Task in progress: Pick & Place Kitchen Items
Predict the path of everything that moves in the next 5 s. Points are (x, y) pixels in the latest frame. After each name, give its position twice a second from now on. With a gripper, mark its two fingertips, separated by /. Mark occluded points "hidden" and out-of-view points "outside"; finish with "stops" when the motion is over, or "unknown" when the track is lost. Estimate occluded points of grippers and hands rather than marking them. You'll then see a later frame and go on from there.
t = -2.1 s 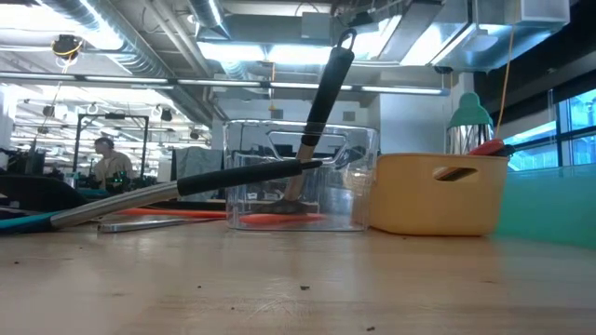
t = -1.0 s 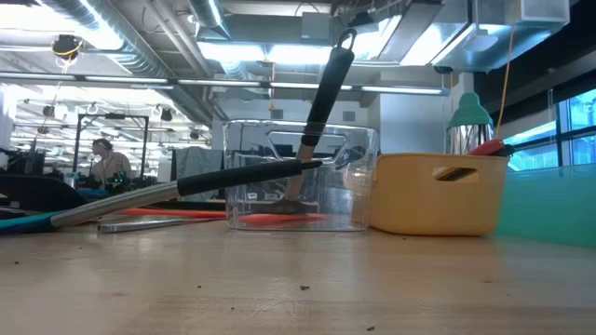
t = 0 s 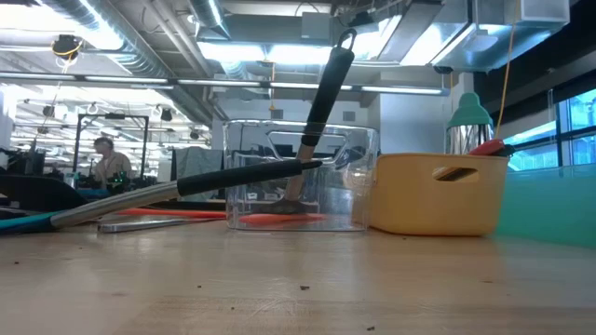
teal silicone utensil: hidden hidden hidden hidden hidden hidden hidden hidden (14, 270) (50, 238) (84, 205)
left gripper: outside (48, 14)/(33, 7) outside outside outside outside outside outside outside (50, 239)/(75, 218) (157, 177)/(146, 153)

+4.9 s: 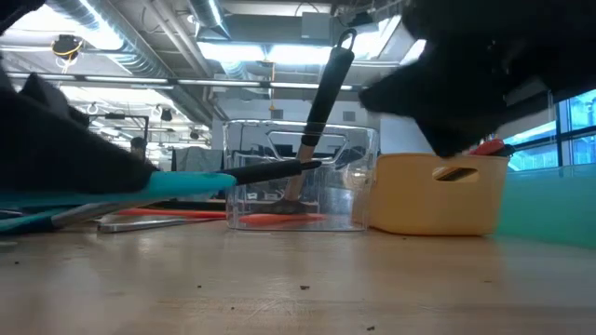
teal silicone utensil: (84, 191) (84, 260) (84, 260) (84, 260) (84, 260) (84, 259) (85, 259) (86, 259) (110, 258) (120, 264) (122, 252)
left gripper: (147, 183)/(158, 173) (196, 152)/(95, 71) (68, 97)/(55, 72) outside outside outside outside outside outside outside (36, 245)/(105, 223)
right gripper: (365, 100)/(361, 93) (356, 175)/(352, 166) (269, 187)/(253, 156) (141, 240)/(155, 218) (51, 255)/(73, 240) (47, 255)/(67, 244) (62, 256)/(78, 247) (74, 256)/(88, 249) (115, 263)/(124, 253) (125, 272)/(134, 259) (115, 259)/(125, 245)

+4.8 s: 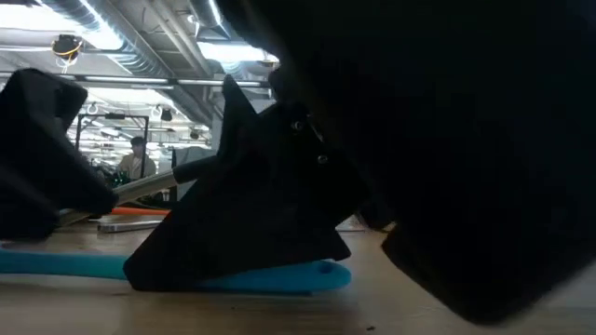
teal silicone utensil: (126, 268) (116, 228) (108, 200) (102, 176) hidden hidden hidden hidden hidden hidden hidden
left gripper: (51, 228)/(114, 203) (14, 270)/(91, 253) (26, 272)/(65, 258) (33, 256)/(48, 237) outside outside outside outside outside outside outside
right gripper: (131, 277)/(141, 262) (91, 233)/(101, 219) (113, 151)/(92, 133) (140, 42)/(79, 26) outside outside outside outside outside outside outside

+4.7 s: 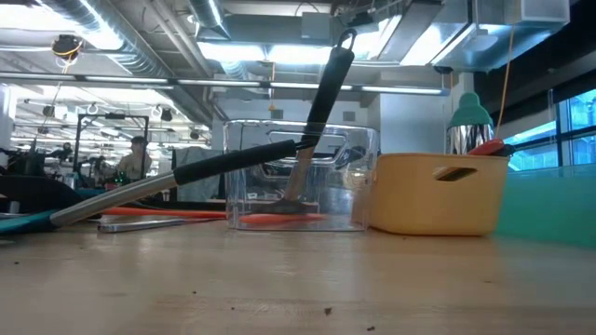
teal silicone utensil: hidden hidden hidden (248, 52) (253, 71) (264, 115) (268, 124) (261, 142) (264, 151) (264, 157) (260, 170)
right gripper: outside outside outside (229, 34)/(235, 27) (239, 61)/(244, 56) (249, 100)/(254, 95) (254, 110)/(259, 105) (247, 131)/(253, 126) (263, 141)/(270, 133) (272, 142)/(282, 133) outside

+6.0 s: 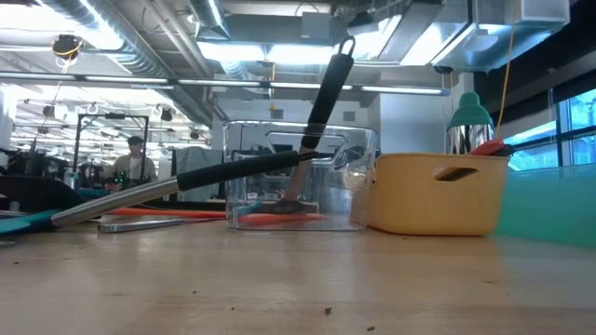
black spatula with steel shaft: (154, 190) (154, 190) (154, 190) (154, 190) (154, 190) (154, 190) (154, 190) (154, 190) (153, 192) (142, 184) (118, 81)
left gripper: outside outside outside outside outside (91, 92)/(98, 87) (128, 107)/(149, 103) (147, 209)/(166, 189) (155, 231)/(164, 212) (144, 226)/(154, 212) (188, 73)/(170, 61)

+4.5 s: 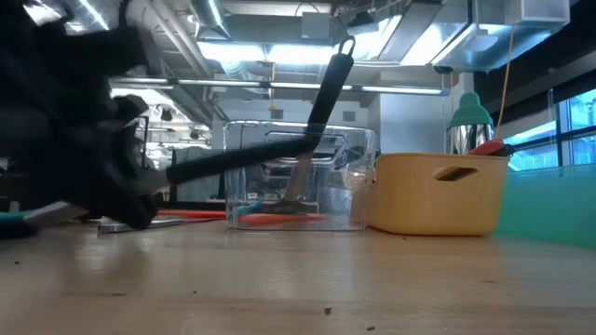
black spatula with steel shaft: (142, 184) (118, 81) (102, 54) (74, 30) (40, 22) (83, 29) (142, 52) (162, 64) (160, 38) (140, 7) (126, 9)
left gripper: (144, 226)/(154, 212) (188, 73)/(170, 61) (172, 35)/(140, 28) (158, 5)/(116, 3) outside (148, 52)/(162, 22) (186, 89)/(198, 42) (203, 101)/(204, 58) (190, 72)/(205, 42) (171, 32)/(212, 17) outside
right gripper: outside outside outside outside outside outside outside (305, 3)/(310, 23) (315, 7)/(321, 33) outside outside

